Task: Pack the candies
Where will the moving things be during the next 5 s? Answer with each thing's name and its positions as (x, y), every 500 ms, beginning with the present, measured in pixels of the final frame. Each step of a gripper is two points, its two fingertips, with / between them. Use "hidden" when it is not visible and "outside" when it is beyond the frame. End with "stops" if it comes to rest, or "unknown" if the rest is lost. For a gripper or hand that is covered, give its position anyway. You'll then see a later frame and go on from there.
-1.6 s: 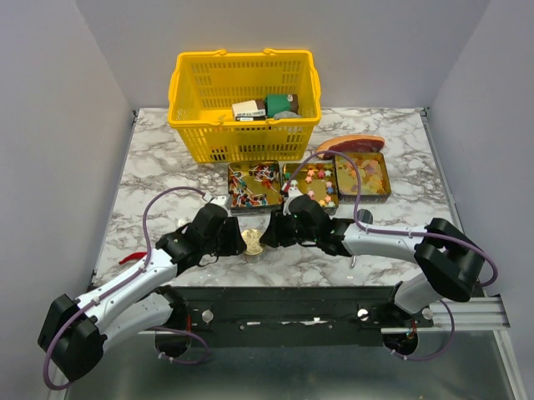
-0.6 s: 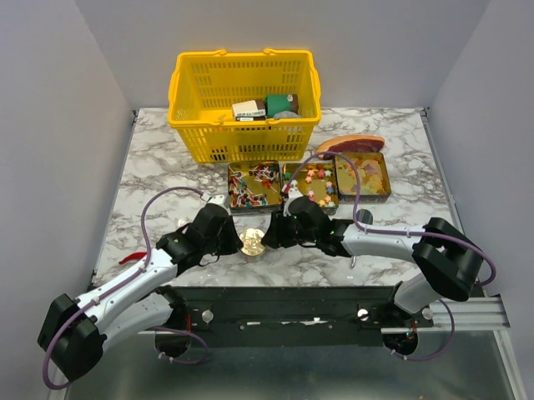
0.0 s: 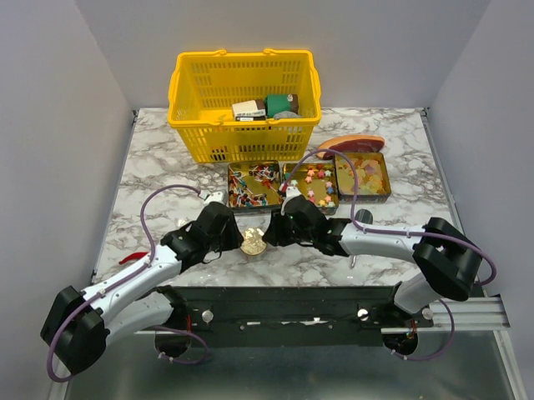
gold-lidded candy jar: (253, 245) (254, 244) (256, 244) (256, 244) (257, 243) (280, 241) (284, 239) (290, 238) stops
robot's left gripper: (235, 239)/(242, 238) (240, 236)/(245, 235) (232, 235)/(249, 234) (214, 241)/(235, 236) (224, 248)/(242, 245) (245, 240)/(258, 241) (261, 247)/(283, 256) (276, 241)/(298, 254) (275, 239)/(297, 252) (282, 236)/(303, 248) (285, 235)/(304, 248)
robot's right gripper: (264, 236)/(270, 235) (263, 235)/(267, 234) (274, 236)/(284, 234) (282, 235)/(294, 231) (287, 237)/(299, 234) (299, 235)/(312, 233) (302, 237)/(315, 234) (302, 239)/(315, 238) (308, 231)/(321, 231) (301, 230)/(310, 230) (302, 229)/(306, 229)

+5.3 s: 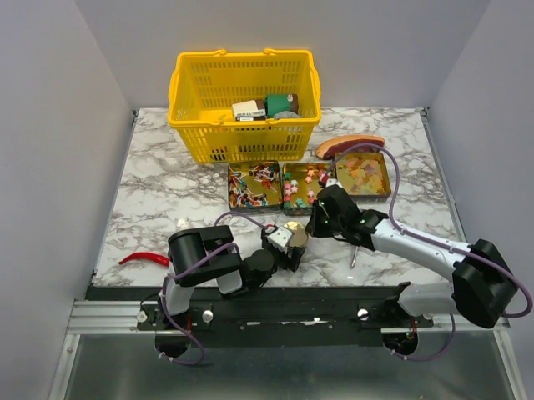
gold-lidded candy jar: (295, 237) (298, 237) (298, 241) (301, 242) (304, 243) (309, 242) (309, 241) stops
robot's left gripper: (285, 235)/(304, 248) (288, 235)/(306, 247) (289, 239)/(306, 253) (291, 239)/(308, 254) (293, 239)/(310, 254) (297, 240)/(314, 255) (298, 237)/(316, 252) (298, 238)/(315, 252) (298, 238)/(315, 252) (297, 238)/(315, 253) (302, 239)/(319, 254)
robot's right gripper: (306, 230)/(306, 230) (307, 242)/(315, 241) (305, 221)/(315, 221) (304, 226)/(305, 226) (307, 228)/(308, 228) (317, 232)/(317, 232) (323, 245)/(325, 245) (319, 229)/(329, 229) (311, 227)/(317, 227) (313, 228)/(315, 228) (322, 234)/(323, 235)

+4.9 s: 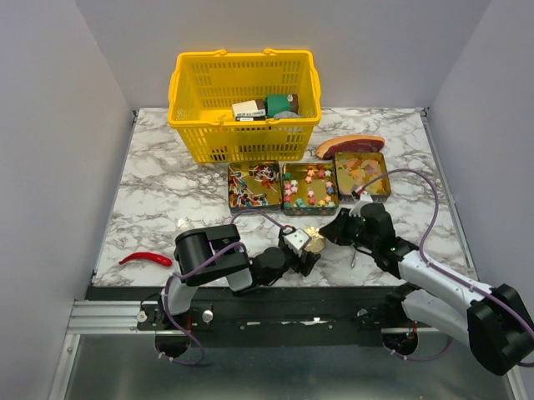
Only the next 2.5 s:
robot's left gripper: (301, 239)/(318, 254) (301, 232)/(319, 246) (290, 235)/(309, 250) (272, 240)/(294, 253) (230, 218)/(259, 222) (207, 226)/(236, 226)
robot's right gripper: (319, 232)/(321, 232) (323, 251)/(323, 251) (326, 256)/(330, 257) (325, 248)/(340, 250) (337, 230)/(360, 232) (342, 228)/(366, 231)

